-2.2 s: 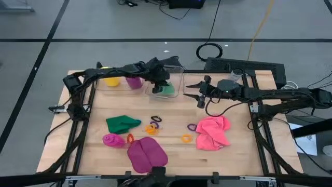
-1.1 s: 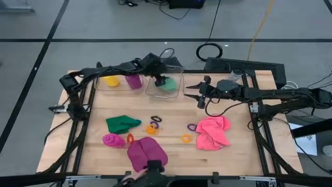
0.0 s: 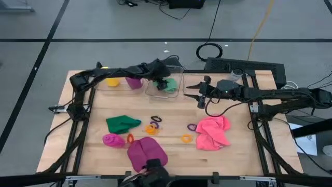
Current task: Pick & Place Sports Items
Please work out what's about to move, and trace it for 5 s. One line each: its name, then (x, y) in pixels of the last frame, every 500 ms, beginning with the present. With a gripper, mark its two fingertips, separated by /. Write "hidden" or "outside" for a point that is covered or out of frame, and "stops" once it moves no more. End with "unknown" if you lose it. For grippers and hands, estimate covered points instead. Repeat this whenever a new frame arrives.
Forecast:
left gripper: (168, 78)/(167, 83) (165, 79)/(164, 85) (168, 79)/(168, 86) (168, 77)/(168, 85) (152, 95)/(150, 104) (143, 109)/(141, 117) (150, 112)/(149, 121) (151, 112)/(149, 121) (151, 112)/(149, 121) (149, 112)/(148, 120) (143, 111)/(141, 118)

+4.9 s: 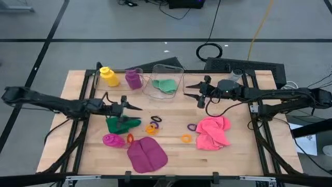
dark green cloth: (121, 124) (121, 124) (121, 124) (121, 124) (121, 124) (121, 125) (127, 120) (138, 112) (148, 105) (154, 102) (153, 102)
left gripper: (143, 110)/(142, 118) (142, 112)/(140, 121) (136, 113)/(134, 121) (135, 114)/(133, 123) (131, 118)/(130, 125) (129, 121)/(129, 124) (134, 117)/(134, 118) (143, 108)/(143, 110) (152, 100)/(152, 101) (157, 96)/(157, 98) (155, 97)/(155, 98)
right gripper: (185, 87)/(184, 94) (184, 85)/(183, 92) (184, 83)/(182, 90) (184, 84)/(182, 91) (184, 84)/(182, 91) (184, 84)/(182, 91) (181, 86)/(178, 93) (175, 89)/(173, 96) (170, 92)/(168, 99) (162, 94)/(160, 102) (159, 94)/(157, 99)

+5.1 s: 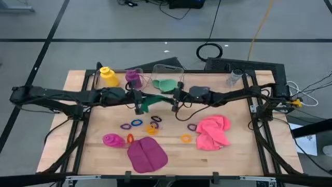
dark green cloth: (152, 102) (151, 102) (147, 108) (151, 120) (156, 122) (157, 122) (154, 123) (152, 122) (154, 120) (153, 116) (155, 114)
left gripper: (155, 97)/(155, 98) (154, 97)/(154, 98) (151, 105)/(151, 106) (152, 117)/(152, 119) (155, 121)/(154, 122) (156, 121)/(156, 122) (157, 121)/(156, 122) (157, 119)/(156, 121) (159, 112)/(155, 117) (158, 107)/(153, 114) (158, 105)/(153, 112)
right gripper: (159, 94)/(157, 98) (158, 96)/(158, 98) (167, 103)/(168, 108) (166, 105)/(170, 114) (158, 109)/(164, 118) (151, 112)/(158, 121) (150, 113)/(156, 121) (151, 115)/(155, 119) (152, 116)/(154, 118) (153, 112)/(154, 113) (154, 109)/(155, 111)

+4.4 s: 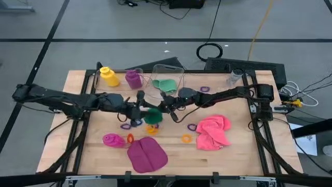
dark green cloth: (153, 116) (155, 114) (157, 112) (156, 112) (156, 111) (157, 109) (158, 104) (163, 93) (166, 84) (165, 85) (163, 85)
left gripper: (158, 108)/(153, 115) (158, 105)/(153, 113) (158, 102)/(153, 111) (157, 102)/(152, 109) (157, 104)/(153, 109) (157, 106)/(156, 108) (158, 102)/(157, 104) (161, 91)/(161, 93) (165, 82)/(164, 83) stops
right gripper: (153, 112)/(154, 114) (154, 110)/(155, 111) (155, 107)/(156, 109) (154, 105)/(155, 107) (154, 104)/(155, 106) (154, 103)/(155, 105) (162, 96)/(162, 103) (170, 93)/(170, 103) (176, 92)/(174, 102) (180, 88)/(177, 98) (181, 88)/(177, 98)

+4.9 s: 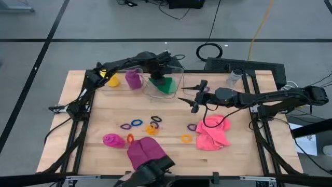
left gripper: (164, 81)/(162, 83) (165, 78)/(161, 81) (166, 76)/(161, 78) (166, 81)/(162, 83) (166, 83)/(163, 86) (164, 77)/(160, 81) (158, 83)/(155, 87) (154, 96)/(152, 99) (153, 106)/(152, 109) (152, 115)/(151, 119) (151, 117)/(150, 121)

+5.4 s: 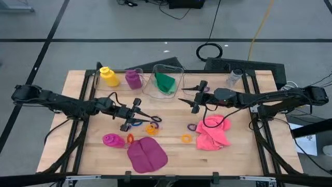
purple hair tie: (192, 127) (192, 127) (192, 127) (192, 127) (192, 127) (192, 127) (192, 127) (192, 127) (192, 127) (191, 126) (184, 112)
left gripper: (151, 117)/(150, 121) (151, 117)/(150, 121) (151, 117)/(150, 121) (142, 118)/(140, 122) (137, 119)/(134, 122) (142, 118)/(140, 121) stops
right gripper: (181, 89)/(178, 98) (181, 89)/(178, 98) (181, 89)/(178, 98) (181, 88)/(177, 97) (181, 91)/(177, 101) (184, 110)/(185, 119) (190, 120)/(191, 127) (191, 122)/(192, 127) (192, 124)/(192, 127) (192, 125)/(192, 126) (183, 109)/(183, 111)

